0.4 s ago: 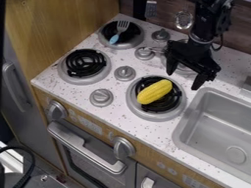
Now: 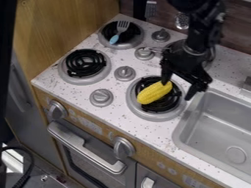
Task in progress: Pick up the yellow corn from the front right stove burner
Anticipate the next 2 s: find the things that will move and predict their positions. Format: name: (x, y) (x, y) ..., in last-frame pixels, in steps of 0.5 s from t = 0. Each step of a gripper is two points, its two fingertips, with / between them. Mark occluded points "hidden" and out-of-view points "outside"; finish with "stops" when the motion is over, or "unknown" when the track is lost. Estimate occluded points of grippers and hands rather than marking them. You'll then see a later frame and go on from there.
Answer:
yellow corn cob: (155, 92) (155, 92) (154, 92) (151, 87) (125, 77)
black robot gripper: (164, 85)/(187, 100) (154, 78)/(176, 91) (148, 84)/(169, 96) (145, 82)/(163, 92) (119, 73)/(137, 80)

